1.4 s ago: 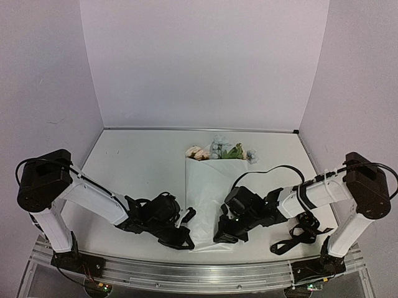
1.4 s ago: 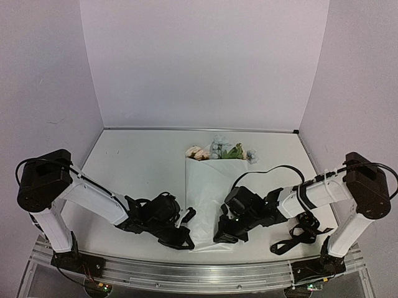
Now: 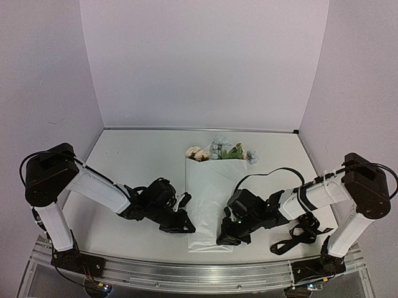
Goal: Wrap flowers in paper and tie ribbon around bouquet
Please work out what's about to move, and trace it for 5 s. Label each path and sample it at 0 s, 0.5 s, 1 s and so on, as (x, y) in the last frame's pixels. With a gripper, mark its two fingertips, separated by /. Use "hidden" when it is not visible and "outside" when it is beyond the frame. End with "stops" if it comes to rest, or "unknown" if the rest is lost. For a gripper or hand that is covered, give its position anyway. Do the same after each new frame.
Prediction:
left gripper: (195, 230)/(194, 232) (193, 212)/(192, 215) (191, 195)/(189, 198) (189, 177)/(187, 179) (185, 162)/(183, 165) (185, 169)/(183, 172) (192, 198)/(190, 201) (187, 210)/(186, 213) (185, 205)/(183, 209) (183, 199)/(181, 202) (183, 193)/(181, 195)
right gripper: (216, 242)/(219, 245) (216, 243)/(219, 245) (216, 243)/(218, 246) (216, 243)/(218, 246) (215, 243)/(218, 245) (216, 242)/(218, 244) (221, 244)/(224, 247) (231, 229)/(243, 233) (238, 225)/(248, 229) (235, 221)/(239, 224) (230, 211)/(233, 213)

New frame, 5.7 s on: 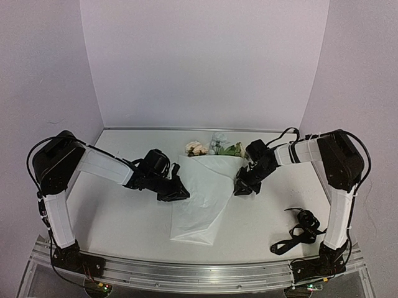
black printed ribbon: (301, 232) (301, 232) (301, 232) (301, 232) (301, 232) (301, 232) (295, 226) (273, 214) (250, 209) (246, 214) (241, 217)
left gripper: (190, 195)/(188, 198) (201, 195)/(199, 198) (204, 187)/(201, 190) (205, 178)/(201, 181) (198, 172)/(196, 175) (196, 174)/(193, 177) (194, 173)/(192, 177) (197, 169)/(195, 172) (207, 168)/(205, 174) (221, 173)/(219, 185) (224, 174)/(222, 187)
right gripper: (234, 192)/(236, 195) (234, 181)/(239, 185) (244, 179)/(254, 183) (257, 177)/(271, 183) (288, 214)/(310, 215) (290, 226)/(308, 228) (284, 215)/(293, 217) (262, 185)/(265, 187) (239, 171)/(242, 174) (231, 170)/(234, 173) (228, 174)/(231, 176)

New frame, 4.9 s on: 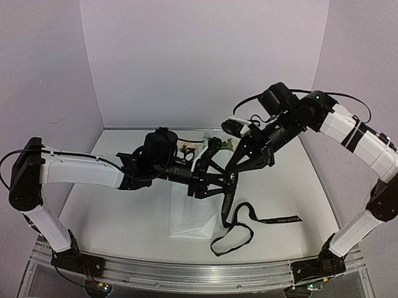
black printed ribbon: (243, 217) (237, 216) (230, 214) (224, 213) (221, 210) (215, 207) (208, 209) (204, 217) (197, 220) (193, 221) (193, 221)
left gripper: (229, 176)/(226, 190) (211, 169)/(209, 180) (194, 162)/(192, 169) (177, 156)/(175, 159) (157, 150)/(155, 153) (104, 152)/(103, 155) (74, 164)/(73, 166) (80, 186)/(79, 189) (74, 182)/(73, 184) (92, 165)/(76, 183) (135, 175)/(130, 184)
right gripper: (226, 170)/(229, 173) (233, 184)/(237, 187) (239, 198)/(244, 202) (246, 212)/(251, 216) (261, 209)/(264, 213) (305, 192)/(308, 196) (318, 194)/(322, 198) (310, 212)/(315, 213) (310, 220)/(324, 217) (276, 222)/(291, 217) (227, 228)/(238, 229)

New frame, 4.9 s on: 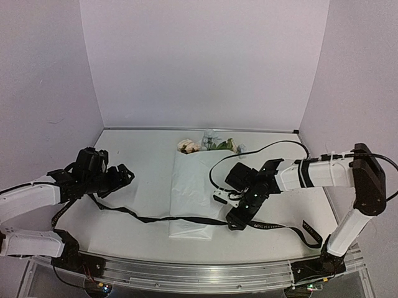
black printed ribbon: (193, 221) (193, 221) (193, 222) (196, 225) (196, 226) (196, 230) (196, 233) stops
left gripper: (134, 175)/(129, 184) (142, 178)/(138, 183) (148, 186)/(145, 189) (154, 196)/(151, 200) (156, 201)/(152, 206) (157, 211)/(154, 215) (159, 220)/(155, 225) (173, 208)/(170, 211) (178, 206)/(176, 209) stops
right gripper: (229, 228)/(240, 229) (218, 229)/(228, 230) (228, 235)/(231, 237) (238, 248)/(243, 249) (226, 235)/(237, 234) (216, 220)/(231, 222) (207, 206)/(224, 211) (209, 205)/(221, 210) (210, 206)/(217, 208) (212, 207)/(217, 209) (211, 211)/(216, 212)

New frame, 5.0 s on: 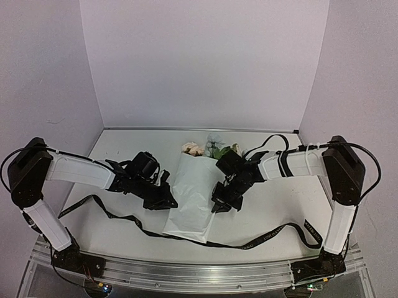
paper-wrapped flower bouquet: (200, 189) (200, 197) stops
black printed ribbon: (197, 233) (197, 233) (197, 233) (197, 233) (197, 233) (197, 233) (199, 228) (201, 215) (204, 203) (208, 202) (215, 201)
left gripper: (178, 205)/(176, 207) (176, 215)/(174, 219) (157, 194)/(142, 204) (111, 196)/(90, 216) (110, 201)/(91, 218) (108, 201)/(97, 211) (108, 194)/(105, 196) (110, 176)/(107, 178) (116, 163)/(114, 165) (117, 173)/(115, 175) (153, 191)/(150, 193)
right gripper: (211, 211)/(216, 212) (213, 221)/(218, 222) (222, 215)/(238, 220) (262, 228)/(278, 232) (274, 227)/(290, 231) (276, 226)/(286, 230) (280, 219)/(284, 222) (279, 205)/(283, 208) (280, 194)/(284, 196) (277, 198)/(281, 200) (244, 195)/(247, 197)

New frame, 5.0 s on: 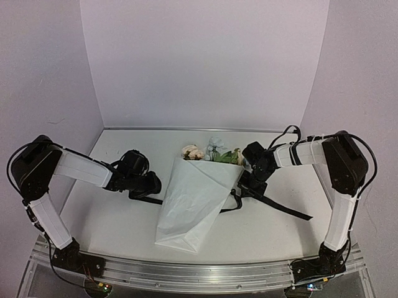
black printed ribbon: (216, 201) (219, 202) (216, 202) (211, 200) (212, 200) (225, 201) (239, 202) (236, 207) (236, 211) stops
left gripper: (155, 192)/(153, 194) (171, 202)/(168, 204) (153, 192)/(150, 194) (116, 177)/(114, 179) (118, 180)/(115, 182) (179, 192)/(176, 194) (239, 203)/(236, 206) (248, 212)/(244, 215) (254, 223)/(239, 231) (230, 213)/(217, 222) (206, 202)/(194, 212)
right gripper: (241, 195)/(245, 197) (236, 190)/(240, 193) (248, 189)/(251, 191) (269, 189)/(272, 191) (278, 191)/(282, 193) (276, 192)/(280, 193) (274, 192)/(277, 194) (272, 189)/(275, 190) (266, 193)/(275, 196) (261, 198)/(269, 200) (257, 202)/(263, 204)

